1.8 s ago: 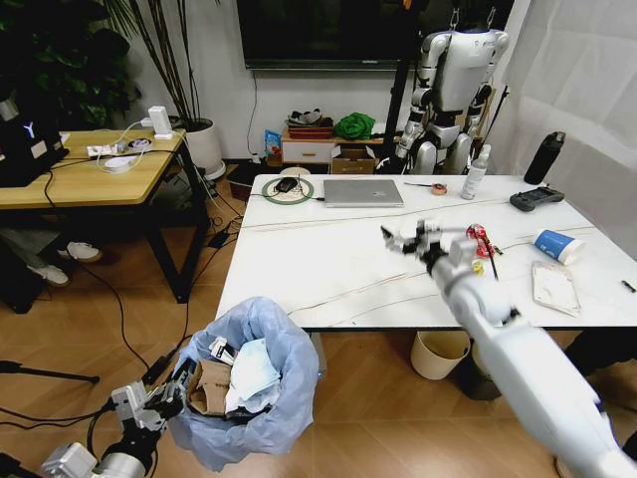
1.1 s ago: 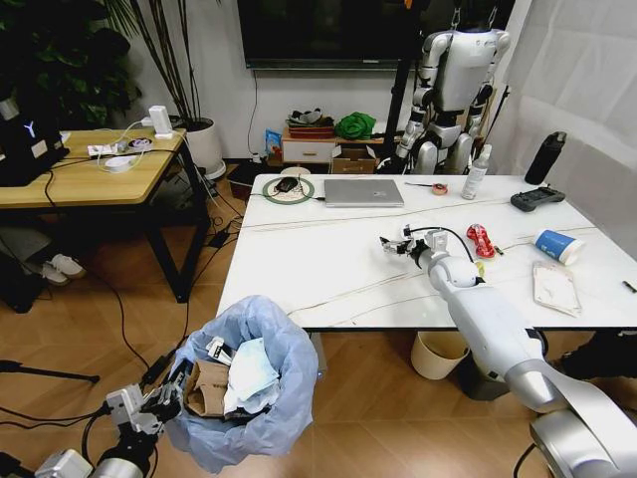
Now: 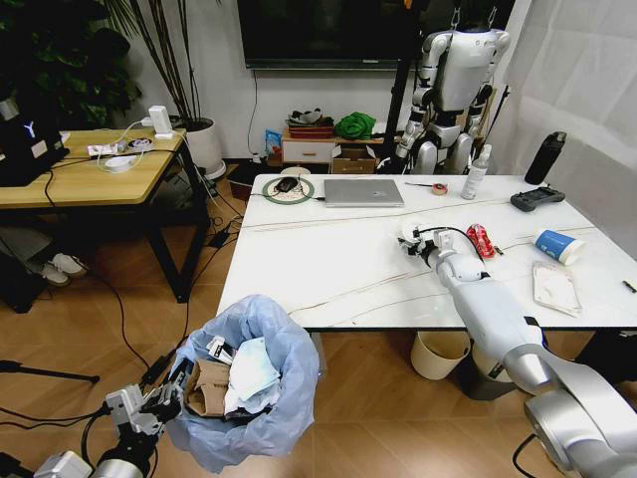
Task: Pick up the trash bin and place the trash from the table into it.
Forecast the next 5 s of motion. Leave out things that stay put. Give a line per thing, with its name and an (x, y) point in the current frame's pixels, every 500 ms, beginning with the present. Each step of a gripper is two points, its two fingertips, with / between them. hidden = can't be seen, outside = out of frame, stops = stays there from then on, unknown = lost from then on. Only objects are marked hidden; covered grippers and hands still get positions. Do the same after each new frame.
trash bin with blue liner: (243, 382) (243, 382) (242, 382) (242, 382) (241, 382) (240, 380) (238, 379) (237, 377) (238, 378) (253, 382) (266, 403)
white cup lid: (413, 231) (414, 231) (407, 233) (371, 225) (314, 233) (273, 266) (237, 303) (201, 341) (242, 361) (256, 366) (272, 385)
robot's left gripper: (182, 363)/(182, 363) (180, 364)/(180, 364) (181, 363)/(181, 363) (182, 364)/(182, 364) (182, 364)/(182, 364) (180, 364)/(180, 364) (177, 362)/(177, 362) (175, 359)/(175, 359) (178, 360)/(178, 359) (193, 357)/(194, 357) (216, 373)/(216, 373)
robot's right gripper: (416, 237)/(402, 240) (407, 239)/(407, 239) (406, 242)/(406, 242) (375, 229)/(375, 229) (310, 242)/(310, 243) (276, 250)/(276, 250) (233, 256)/(232, 256) (191, 354)/(190, 355) (241, 349)/(229, 362) (405, 285)/(374, 291) (499, 339)/(458, 341)

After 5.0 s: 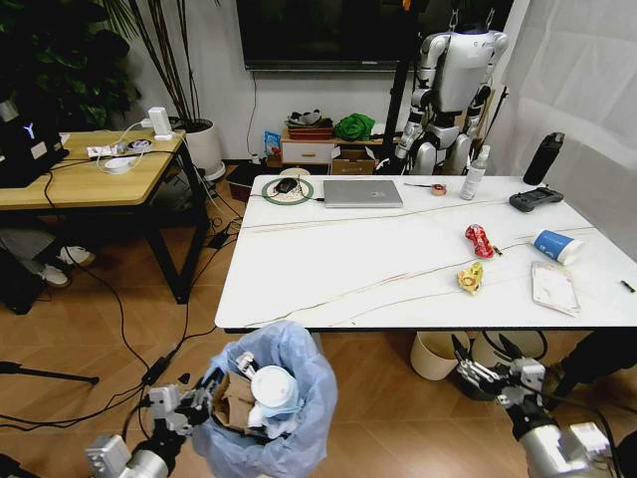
trash bin with blue liner: (266, 403) (277, 417) (276, 417) (278, 417) (280, 417) (282, 418) (283, 420) (285, 422) stops
white cup lid: (272, 385) (281, 402) (280, 401) (282, 401) (284, 402) (285, 404) (287, 406) (288, 408) stops
crumpled yellow wrapper: (472, 277) (472, 277) (472, 277) (472, 277) (470, 278) (461, 278) (448, 278) (434, 279) (415, 279) (392, 279) (370, 279)
flat white plastic package: (555, 289) (555, 289) (555, 289) (555, 289) (553, 289) (545, 290) (532, 290) (519, 290) (499, 290) (476, 291) (454, 291)
crushed red can: (480, 241) (480, 241) (480, 241) (480, 241) (478, 242) (471, 242) (460, 242) (448, 242) (431, 242) (411, 242) (392, 242)
small black battery: (499, 250) (499, 250) (499, 250) (499, 250) (497, 251) (489, 252) (478, 252) (466, 252) (449, 252) (429, 252) (409, 252)
robot's left gripper: (216, 373)/(216, 373) (225, 391)/(225, 391) (221, 388)/(221, 388) (224, 389)/(224, 389) (225, 390)/(225, 390) (227, 390)/(227, 390) (229, 392)/(229, 392) (230, 394)/(230, 394) stops
robot's right gripper: (499, 339)/(458, 341) (490, 350)/(450, 350) (486, 351)/(448, 349) (489, 351)/(451, 349) (492, 350)/(454, 347) (495, 348)/(457, 345) (498, 347)/(461, 345) stops

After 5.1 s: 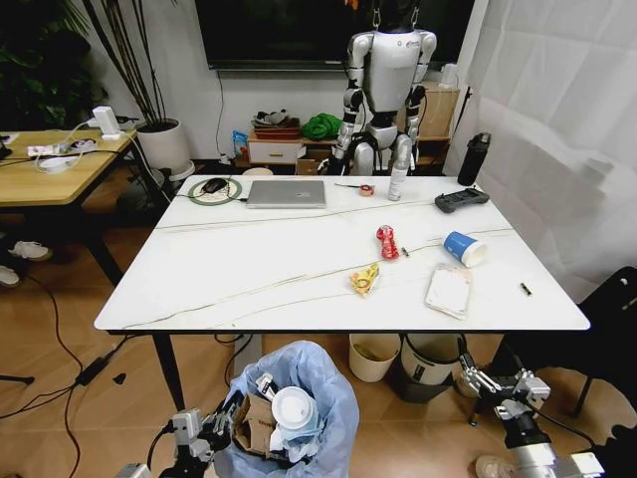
trash bin with blue liner: (289, 422) (285, 425) (273, 428) (269, 422) (266, 418) (262, 414) (261, 412) (264, 410) (266, 408) (268, 406) (271, 405)
white cup lid: (293, 407) (289, 410) (275, 414) (271, 409) (270, 404) (268, 400) (267, 398) (270, 396) (273, 394) (276, 393) (278, 392)
crumpled yellow wrapper: (364, 279) (355, 279) (355, 279) (355, 279) (355, 279) (352, 276) (345, 275) (324, 283) (308, 333) (291, 383) (289, 393)
robot's left gripper: (234, 395)/(235, 395) (230, 397)/(231, 397) (214, 406)/(214, 406) (208, 404)/(208, 404) (208, 399)/(208, 399) (205, 395)/(205, 395) (205, 392)/(205, 392) (208, 390)/(208, 389) (210, 386)/(210, 386) stops
robot's right gripper: (500, 345)/(463, 344) (465, 335)/(430, 345) (434, 279)/(399, 283) (391, 272)/(361, 267) (379, 277)/(351, 274) (364, 279)/(353, 278) (352, 278)/(352, 278) (310, 300)/(310, 300) (273, 371)/(270, 375) (308, 334)/(288, 351) (396, 281)/(361, 291)

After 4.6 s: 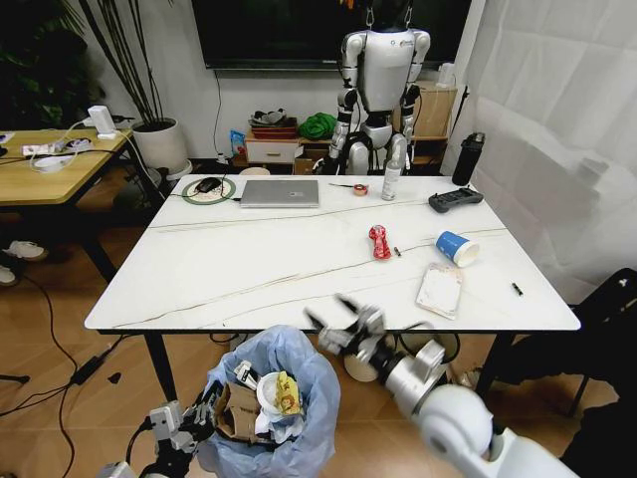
trash bin with blue liner: (269, 405) (271, 405) (274, 404) (274, 404) (273, 404) (272, 402) (270, 400) (268, 398) (266, 396) stops
white cup lid: (277, 392) (279, 392) (281, 391) (281, 390) (280, 390) (279, 389) (278, 386) (276, 384) (274, 381) stops
crumpled yellow wrapper: (288, 393) (289, 393) (291, 393) (291, 392) (289, 391) (288, 390) (287, 387) (285, 385) (284, 381) stops
flat white plastic package: (440, 291) (440, 290) (440, 290) (439, 290) (438, 289) (413, 292) (349, 299) (286, 307) (244, 359) (249, 377) (258, 389)
robot's left gripper: (213, 385)/(213, 385) (216, 384)/(216, 384) (219, 382)/(219, 382) (218, 382)/(218, 382) (217, 381)/(218, 381) (217, 380)/(217, 380) (217, 380)/(217, 380) (213, 376)/(213, 376) (211, 374)/(211, 374) stops
robot's right gripper: (327, 309)/(302, 325) (416, 284)/(381, 293) (457, 286)/(423, 296) (452, 289)/(421, 298) (439, 294)/(426, 297) (430, 296)/(430, 296) (421, 274)/(421, 274) (323, 290)/(323, 290) (267, 378)/(267, 378) (273, 382)/(272, 384) (289, 344)/(271, 361)

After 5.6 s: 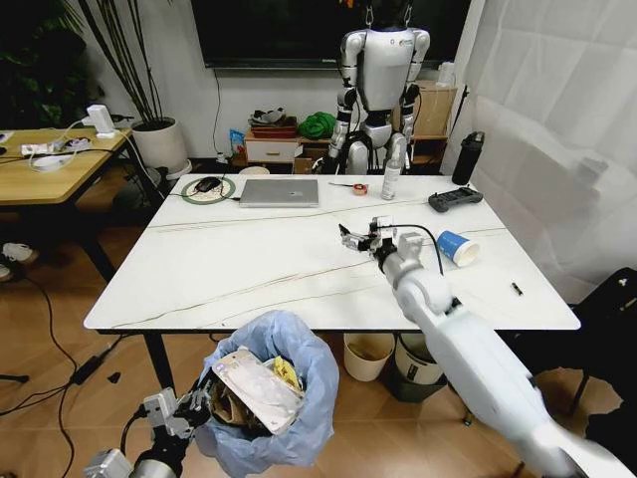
crushed red can: (379, 242) (379, 242) (379, 242) (380, 242) (340, 259) (295, 287) (265, 340) (276, 360) stops
robot's right gripper: (374, 224)/(343, 227) (387, 241)/(359, 244) (394, 250)/(367, 252) (390, 252)/(377, 253) (379, 234)/(367, 234) (295, 308)/(281, 315) (273, 349)/(255, 363) (309, 286)/(277, 300) (408, 231)/(380, 234) (410, 250)/(384, 252) (398, 254)/(387, 254)

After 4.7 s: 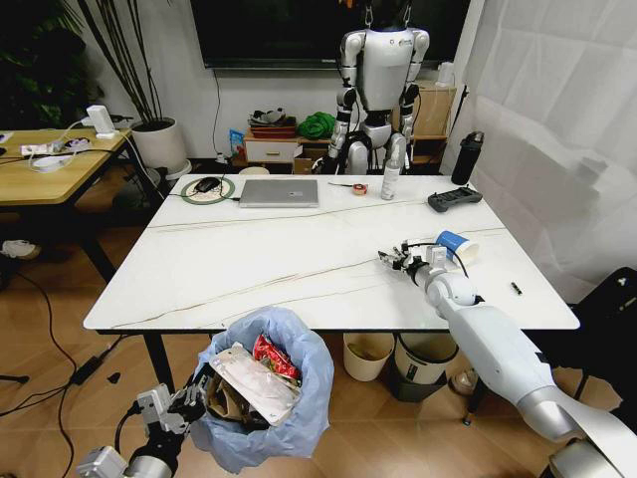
trash bin with blue liner: (262, 388) (262, 388) (262, 388) (261, 387) (263, 386) (269, 390) (278, 405) (280, 415) stops
flat white plastic package: (255, 384) (255, 384) (255, 384) (254, 382) (257, 382) (263, 385) (271, 401) (273, 411) stops
crushed red can: (276, 360) (276, 360) (276, 360) (275, 358) (278, 359) (285, 363) (293, 379) (294, 390) stops
small black battery: (397, 251) (395, 252) (382, 235) (301, 285) hidden hidden hidden hidden hidden hidden hidden
robot's left gripper: (204, 366)/(205, 366) (204, 367)/(204, 367) (203, 365)/(204, 365) (203, 364)/(203, 364) (204, 362)/(204, 362) (212, 360)/(212, 360) (224, 373)/(225, 373) (224, 385)/(224, 385) stops
robot's right gripper: (403, 251)/(383, 252) (397, 255)/(392, 256) (392, 247)/(392, 247) (290, 289)/(290, 289) (273, 338)/(268, 342) (387, 283)/(363, 287) (476, 311)/(440, 317) (474, 332)/(438, 331) (467, 336)/(433, 334) (469, 333)/(435, 332) (470, 333)/(437, 331)

